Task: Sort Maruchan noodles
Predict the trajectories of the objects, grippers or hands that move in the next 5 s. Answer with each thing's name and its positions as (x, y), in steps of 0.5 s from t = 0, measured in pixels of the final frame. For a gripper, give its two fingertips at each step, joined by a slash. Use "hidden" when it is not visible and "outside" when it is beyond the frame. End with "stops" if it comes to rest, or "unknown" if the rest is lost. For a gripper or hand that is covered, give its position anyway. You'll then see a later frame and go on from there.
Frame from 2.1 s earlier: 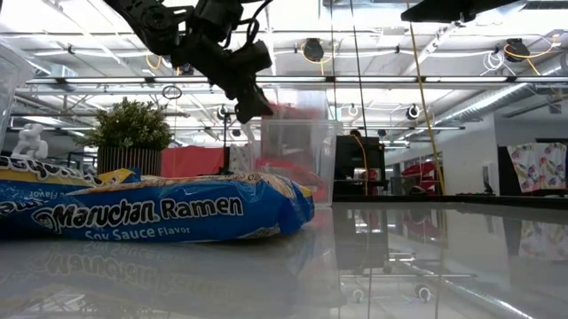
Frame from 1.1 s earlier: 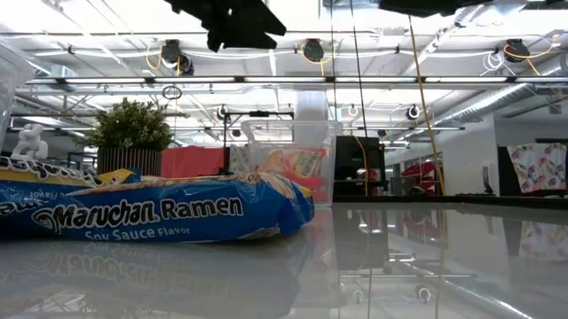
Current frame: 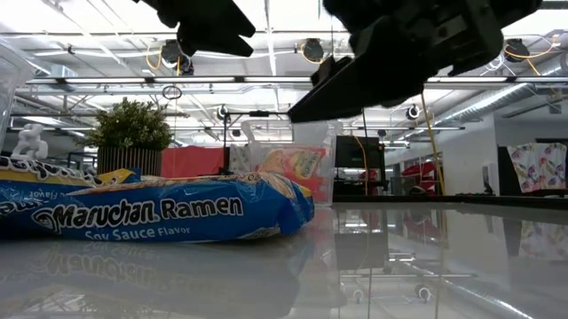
blue soy sauce ramen packet: (169, 208) (169, 208) (161, 210) (161, 200) (176, 175) (238, 116) (291, 83) (314, 110) (333, 131) (333, 132) (337, 120)
robot's left gripper: (253, 52)/(255, 33) (242, 41)/(239, 18) (243, 10)/outside (236, 14)/outside (226, 35)/(218, 8) (242, 35)/(238, 4) (275, 56)/(275, 29) (313, 86)/(312, 56) (330, 82)/(330, 48) (328, 89)/(331, 56) (322, 103)/(328, 69)
robot's right gripper: (314, 105)/(299, 114) (310, 173)/(292, 175) (296, 217)/(284, 212) (285, 189)/(282, 188) (282, 139)/(281, 139) (306, 87)/(306, 87) (350, 48)/(349, 49) (359, 56)/(358, 56) (369, 79)/(369, 79) (357, 72)/(357, 72) (349, 68)/(349, 68)

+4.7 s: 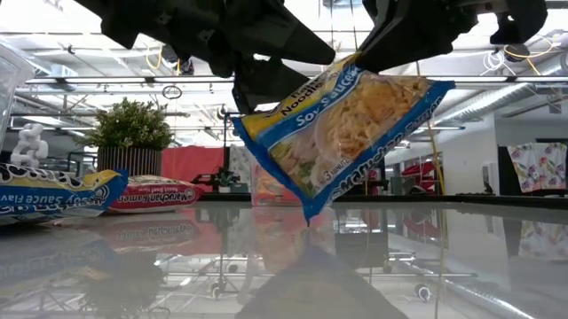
blue soy sauce ramen packet: (333, 133) (339, 111) (324, 104) (323, 105) (324, 100) (322, 102) (320, 103) (321, 102) (326, 91) (332, 84) (361, 80)
robot's left gripper: (326, 94)/(332, 61) (322, 103)/(327, 69) (322, 103)/(326, 71) (322, 104)/(329, 71) (325, 96)/(331, 64) (326, 94)/(331, 72) (327, 90)/(330, 78) (328, 86)/(332, 75) (334, 72)/(339, 62) (334, 71)/(340, 59) (334, 68)/(342, 44)
robot's right gripper: (354, 69)/(354, 69) (342, 57)/(342, 57) (336, 46)/(335, 46) (335, 46)/(335, 46) (333, 49)/(332, 49) (332, 48)/(332, 48) (342, 30)/(339, 32) (384, 17)/(374, 36) (353, 33)/(347, 64) (347, 79)/(343, 95) (368, 78)/(362, 92)

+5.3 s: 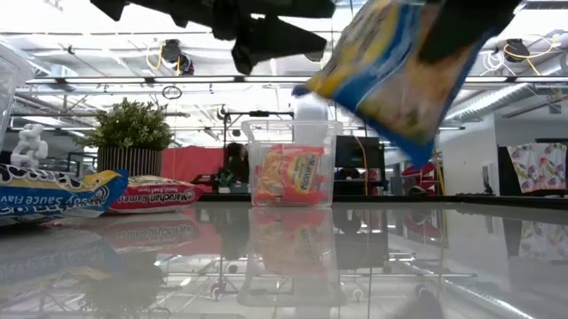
robot's left gripper: (327, 43)/(334, 12) (318, 29)/outside (316, 25)/outside (312, 35)/outside (312, 36)/outside (312, 36)/outside (312, 37)/outside (313, 36)/outside (257, 129)/(271, 125) (196, 147)/(207, 150) (117, 153)/(131, 165)
robot's right gripper: (425, 56)/(413, 75) outside outside outside outside outside outside outside outside (327, 73)/(325, 85) (292, 106)/(289, 115)

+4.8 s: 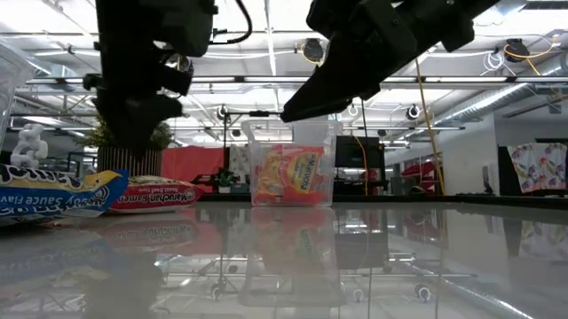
red roast beef ramen packet: (149, 194) (160, 194) (169, 194) (173, 195) (170, 195) (168, 195) (174, 193) (194, 187) (226, 165) (238, 159) (244, 157)
robot's left gripper: (126, 149)/(140, 159) (119, 178)/(134, 189) (203, 176)/(218, 175) (175, 174)/(186, 178) (160, 176)/(171, 180) (166, 174)/(179, 176) (169, 171)/(180, 173) (199, 163)/(209, 161) (219, 145)/(222, 146) (241, 103)/(250, 106) (249, 132)/(264, 141)
robot's right gripper: (291, 107)/(289, 115) (293, 97)/(289, 108) (288, 106)/(286, 117) (257, 164)/(261, 171) (226, 207)/(235, 209) (216, 210)/(223, 212) (224, 210)/(224, 210) (251, 189)/(251, 189) (273, 135)/(273, 135) (283, 117)/(283, 117) (282, 118)/(282, 118)

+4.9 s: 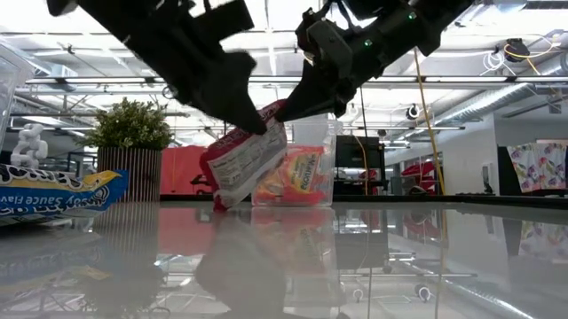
red roast beef ramen packet: (244, 157) (242, 159) (241, 159) (202, 88) (163, 18) (75, 8) (13, 27) hidden hidden hidden hidden
robot's left gripper: (249, 123)/(265, 130) (245, 139)/(260, 152) (250, 150)/(256, 157) (251, 119)/(256, 125) outside outside outside outside outside outside outside
robot's right gripper: (281, 117)/(281, 117) (282, 118)/(282, 118) (282, 117)/(282, 117) (316, 65)/(316, 70) (381, 7)/(378, 19) outside/(386, 5) outside/(385, 13) (390, 0)/(385, 14) outside/(385, 14) (387, 8)/(383, 22) outside/(362, 8)

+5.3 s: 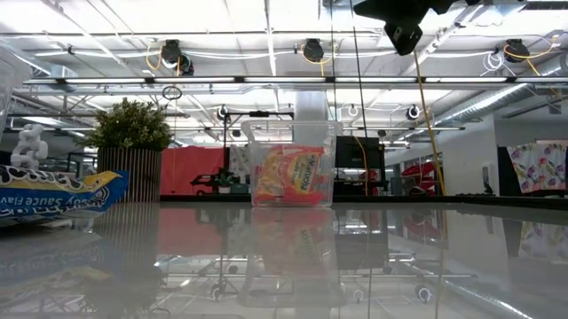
blue soy sauce ramen packet: (49, 195) (49, 195) (49, 195) (49, 195) (49, 195) (49, 195) (49, 195) (49, 195) (48, 193) (47, 189) (53, 167)
robot's right gripper: outside/(358, 6) outside/(355, 0) outside/(336, 5) (309, 0)/(307, 18) (203, 41)/(206, 59) (156, 115)/(163, 126) (127, 182)/(144, 186) (117, 216)/(131, 215) (113, 194)/(126, 193) (100, 187)/(108, 187) (125, 141)/(125, 142)

